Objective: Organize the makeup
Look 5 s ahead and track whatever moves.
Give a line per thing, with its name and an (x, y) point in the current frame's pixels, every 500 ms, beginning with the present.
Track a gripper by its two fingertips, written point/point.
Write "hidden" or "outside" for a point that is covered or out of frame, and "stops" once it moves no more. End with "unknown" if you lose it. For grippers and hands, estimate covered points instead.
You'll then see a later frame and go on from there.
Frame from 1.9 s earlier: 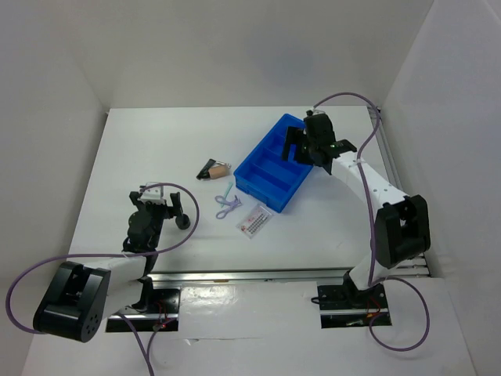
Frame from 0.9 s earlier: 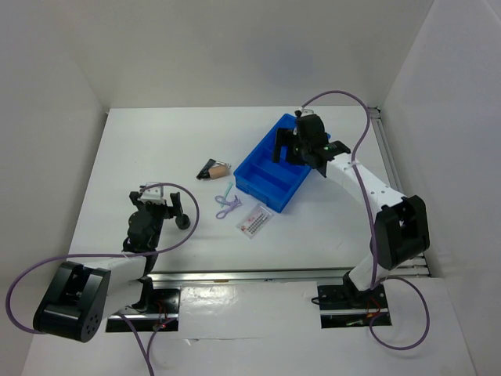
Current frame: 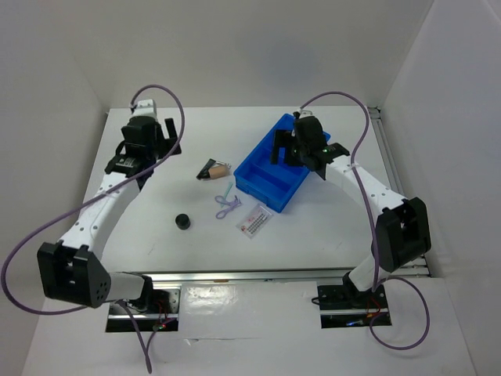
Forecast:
small round black jar: (182, 222) (182, 222) (182, 222) (183, 222) (194, 189) (239, 153) (276, 147) (292, 146) (294, 155) (292, 157) (291, 157)
robot's left gripper: (148, 146)/(174, 141) (167, 204)/(191, 196) (173, 221)/(189, 215) (176, 220)/(188, 215) (185, 189)/(198, 185) (248, 141)/(261, 140) (274, 141)/(285, 140) (288, 142)/(298, 141) (289, 147)/(303, 146) (281, 139)/(299, 139) (224, 156)/(237, 156)
robot's right gripper: (271, 158)/(295, 160) (274, 158)/(299, 160) (273, 158)/(299, 160) (274, 158)/(299, 160) (278, 158)/(304, 160) (295, 156)/(323, 161) (311, 160)/(339, 167) (311, 162)/(338, 169) (312, 165)/(340, 172) (313, 167)/(340, 174) (309, 168)/(336, 175)

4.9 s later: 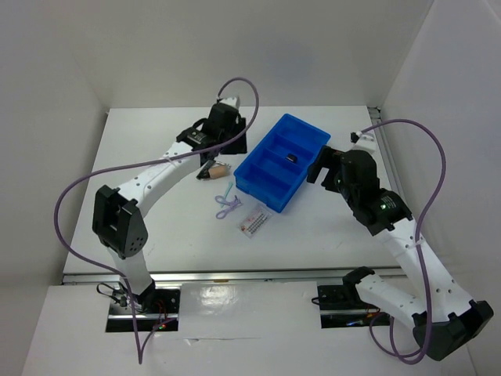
beige foundation bottle: (216, 172) (216, 172) (216, 172) (216, 172) (216, 174) (217, 183) (217, 188) (217, 189) (217, 188) (218, 172) (248, 150)
robot's left gripper: (232, 146)/(246, 146) (199, 197)/(210, 195) (206, 188)/(222, 182) (204, 168)/(222, 163) (204, 174)/(222, 169) (206, 186)/(222, 182) (204, 194)/(223, 191) (201, 184)/(222, 187) (210, 184)/(225, 187) (208, 180)/(217, 181) (247, 130)/(256, 130)
robot's right gripper: (310, 167)/(337, 175) (303, 169)/(330, 176) (301, 170)/(328, 177) (300, 171)/(327, 177) (299, 171)/(326, 177) (298, 172)/(324, 178) (297, 172)/(323, 179) (296, 172)/(322, 179) (295, 171)/(321, 178) (295, 171)/(321, 178) (305, 168)/(330, 176)

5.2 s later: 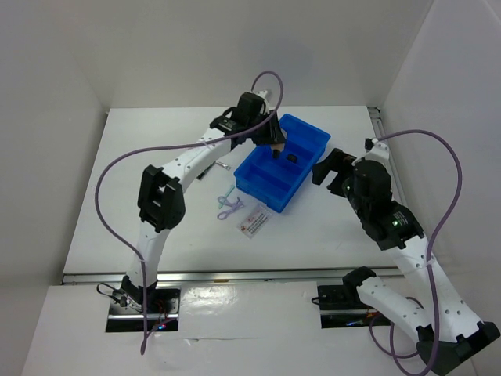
small round black jar: (291, 157) (291, 157) (291, 157) (290, 154) (290, 155) (290, 156) (290, 156) (288, 154) (280, 149) (276, 147) (276, 147)
beige foundation bottle: (278, 146) (293, 147) (300, 148) (306, 159) (306, 159) (306, 159) (306, 159) (303, 159) (293, 157) stops
robot's left gripper: (275, 141)/(284, 140) (291, 144)/(299, 142) (294, 143)/(306, 139) (291, 138)/(299, 136) (256, 119)/(258, 119) (212, 146)/(215, 146) (207, 154)/(211, 153) (205, 157)/(209, 156) (205, 158)/(209, 157) (200, 153)/(211, 150) (196, 169)/(210, 167)
robot's right gripper: (314, 166)/(340, 175) (316, 170)/(342, 180) (318, 176)/(344, 186) (317, 177)/(343, 187) (299, 166)/(325, 172) (295, 153)/(319, 157) (292, 146)/(315, 149) (291, 148)/(315, 151) (264, 147)/(288, 147) (274, 133)/(300, 134) (279, 140)/(306, 142)

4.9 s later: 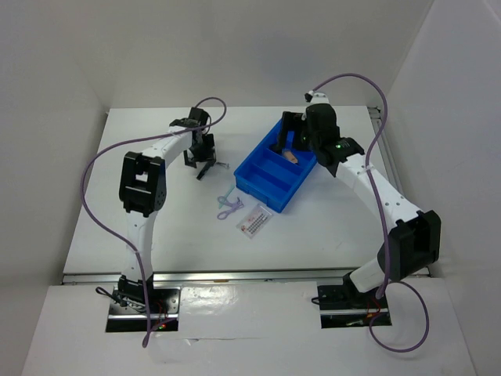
slim black makeup stick: (206, 168) (200, 171) (239, 157) (274, 162) (289, 170) (284, 175) stops
robot's left gripper: (196, 167)/(211, 164) (200, 172)/(200, 172) (228, 144)/(228, 144) (282, 168)/(282, 168) (288, 162)/(293, 161) (279, 159)/(290, 157) (214, 164)/(223, 162) (207, 169)/(222, 160) (212, 171)/(224, 160) (215, 166)/(218, 163) (213, 159)/(215, 157)
robot's right gripper: (279, 137)/(305, 139) (280, 144)/(306, 145) (289, 139)/(316, 143) (316, 147)/(343, 158) (319, 151)/(346, 162) (317, 152)/(345, 163) (298, 162)/(325, 167) (288, 167)/(314, 170) (288, 165)/(314, 168) (284, 167)/(309, 170) (284, 167)/(309, 170)

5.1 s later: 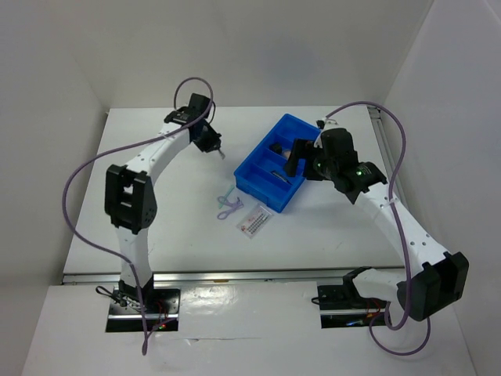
small silver clip: (220, 152) (284, 158) (283, 164) (287, 172) stops
purple eyelash curler: (229, 208) (229, 208) (229, 208) (229, 208) (229, 208) (229, 208) (229, 208) (224, 205) (217, 202) (238, 162) (285, 122)
robot's left gripper: (217, 148)/(219, 147) (283, 152)/(286, 151) (277, 158)/(285, 155) (252, 154)/(259, 152) (155, 158)/(162, 154) (160, 164)/(167, 160) (163, 166)/(170, 162) (164, 167)/(171, 163) (165, 166)/(171, 162) (155, 153)/(162, 149) (159, 155)/(166, 151)
robot's right gripper: (284, 167)/(310, 170) (294, 163)/(320, 168) (302, 163)/(329, 169) (296, 166)/(322, 171) (234, 213)/(255, 209) (226, 203)/(243, 200) (231, 197)/(243, 196) (234, 198)/(242, 198) (234, 198)/(234, 198) (233, 148)/(233, 148) (301, 126)/(301, 126)

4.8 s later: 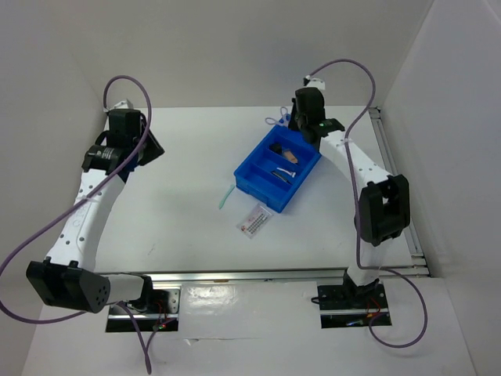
purple eyelash curler: (279, 119) (294, 126) (303, 138) (304, 142) (305, 143) (305, 143) hidden hidden hidden hidden hidden
mint green eyebrow razor: (227, 197) (227, 197) (227, 197) (227, 197) (224, 196) (217, 196) (220, 176) (232, 169) (233, 168) stops
robot's left gripper: (154, 152)/(161, 148) (160, 159)/(167, 155) (177, 179)/(193, 174) (211, 192)/(224, 192) (216, 196)/(228, 195) (218, 195)/(219, 195) (217, 177)/(219, 177) (231, 166)/(233, 167) stops
robot's right gripper: (294, 120)/(294, 120) (309, 131)/(309, 131) (302, 130)/(319, 133) (305, 117)/(320, 121) (307, 133)/(322, 138) (307, 138)/(321, 143) (283, 142)/(297, 147) (252, 156)/(261, 160) (239, 161)/(246, 166) (236, 159)/(240, 163) (233, 157)/(234, 158)

